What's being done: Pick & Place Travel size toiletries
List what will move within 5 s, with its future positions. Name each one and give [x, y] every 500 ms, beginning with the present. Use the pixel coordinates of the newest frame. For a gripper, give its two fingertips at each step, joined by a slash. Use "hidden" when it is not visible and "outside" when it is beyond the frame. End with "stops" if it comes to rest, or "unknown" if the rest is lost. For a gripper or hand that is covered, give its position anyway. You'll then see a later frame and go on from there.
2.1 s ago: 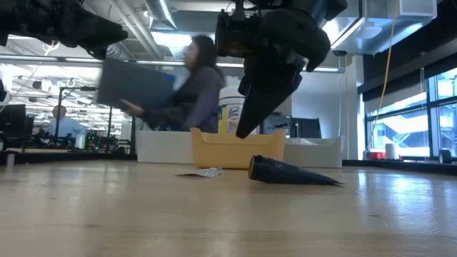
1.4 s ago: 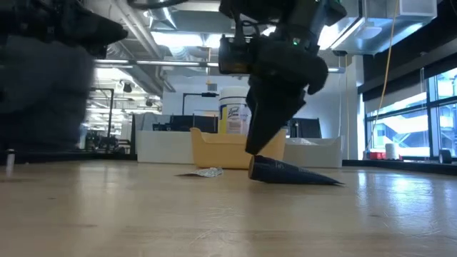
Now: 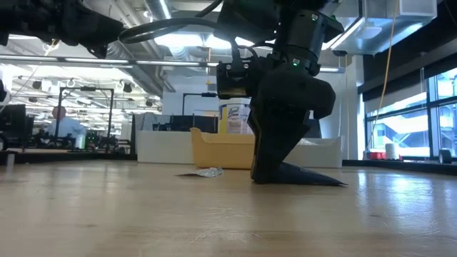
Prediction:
dark blue toiletry tube: [290, 173] [291, 159] [292, 145] [291, 120] [279, 49] hidden hidden hidden hidden hidden hidden
robot's left gripper: [129, 34]/[124, 29] [129, 34]/[124, 29] [128, 40]/[124, 34] [134, 58]/[130, 53] [137, 43]/[132, 36] [171, 22]/[168, 17] [209, 4]/outside outside outside outside outside
robot's right gripper: [260, 183]/[258, 180] [262, 183]/[260, 182] [266, 169]/[263, 170] [256, 119]/[252, 126] [240, 25]/[236, 40] outside outside outside outside outside outside

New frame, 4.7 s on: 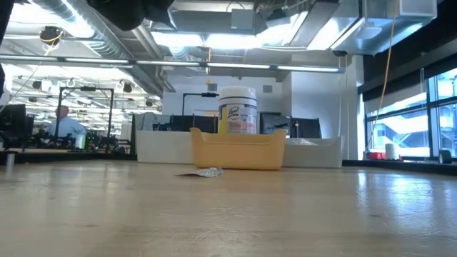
dark blue toiletry tube: hidden [341, 203] [341, 203] [341, 203] [341, 203] [341, 203] [341, 203] [340, 202] [339, 199] [332, 197] [320, 195]
robot's left gripper: outside outside outside [215, 54]/[208, 41] [243, 85]/[239, 46] [302, 76]/[328, 37] [261, 88]/[282, 68] [229, 94]/[246, 85] [209, 81]/[223, 76] [174, 74]/[186, 75] [170, 114]/[179, 114]
robot's right gripper: outside outside outside [419, 77]/[413, 79] [392, 87]/[377, 91] [410, 55]/[375, 71] outside/[361, 104] [428, 198]/[340, 176] [408, 221]/[345, 199] [389, 215]/[350, 202] [369, 208]/[339, 197]

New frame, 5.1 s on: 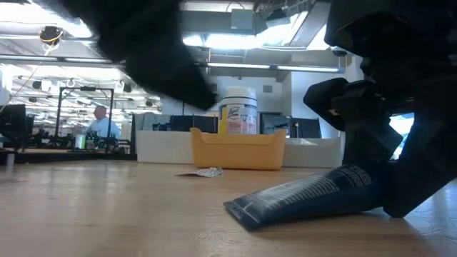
dark blue toiletry tube: [318, 195] [311, 192] [291, 169] [273, 107] [262, 21] [256, 1] hidden hidden hidden hidden hidden
robot's left gripper: [200, 110]/[209, 103] [222, 49]/[226, 32] [181, 42]/[178, 19] [174, 39]/[171, 13] [184, 15]/outside outside outside outside outside outside outside
robot's right gripper: [370, 208]/[339, 197] [373, 210]/[342, 198] [337, 193]/[316, 181] [310, 123]/[300, 116] [282, 29]/[284, 25] [273, 16]/[277, 11] [263, 6]/[269, 1] [257, 9]/[262, 5] [256, 8]/[261, 4] [252, 11]/[257, 7] [256, 12]/[261, 7]

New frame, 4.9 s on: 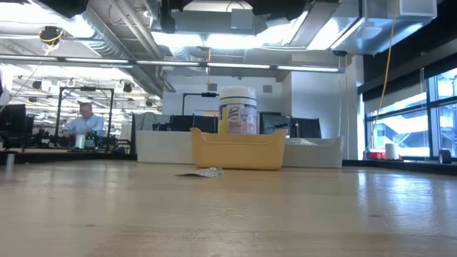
dark blue toiletry tube: hidden hidden hidden hidden [224, 35] [220, 58] [200, 83] [195, 101] [194, 118] [193, 128] hidden
robot's left gripper: outside outside outside outside [212, 6]/[212, 6] [212, 42]/[212, 42] [199, 65]/[199, 65] [195, 87]/[195, 87] [193, 104]/[193, 104] [192, 114]/[192, 114] [192, 123]/[192, 123]
robot's right gripper: [255, 12]/[261, 7] [255, 12]/[260, 7] [254, 11]/[260, 7] [257, 19]/[267, 17] [328, 96]/[324, 96] [356, 118]/[356, 118] [349, 91]/[349, 91] [341, 91]/[341, 91] stops

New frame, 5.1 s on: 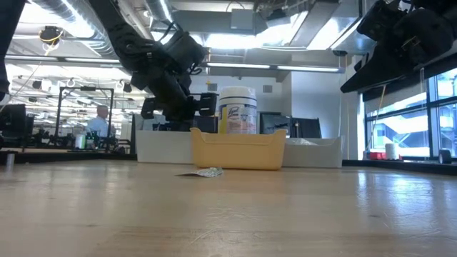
robot's left gripper: [191, 124]/[191, 124] [189, 127]/[189, 127] [188, 128]/[191, 128] [191, 115]/[197, 115] [204, 75]/[209, 73] [216, 83]/[218, 81] [211, 105]/[211, 105] [229, 135]/[229, 137] [227, 147]/[223, 150] [225, 159]/[221, 163] [224, 169]/[220, 173]
robot's right gripper: [341, 90]/[341, 91] [341, 90]/[341, 91] [341, 90]/[341, 91] [341, 90]/[341, 91] [341, 90]/[341, 91] [331, 69]/[330, 72] [325, 55]/[324, 58] stops

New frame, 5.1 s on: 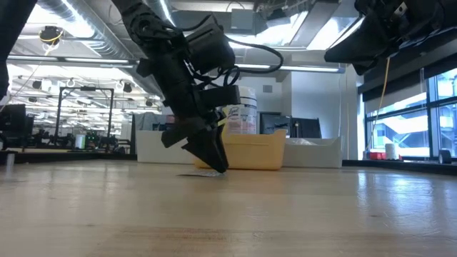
robot's left gripper: [223, 170]/[220, 174] [221, 172]/[221, 172] [238, 157]/[238, 157] [220, 147]/[219, 148] [235, 149]/[226, 156] [231, 165]/[223, 172] [221, 175]/[215, 178] [212, 179]/[210, 180] [222, 167]/[222, 167] [217, 152]/[216, 153] [230, 151]/[222, 155]

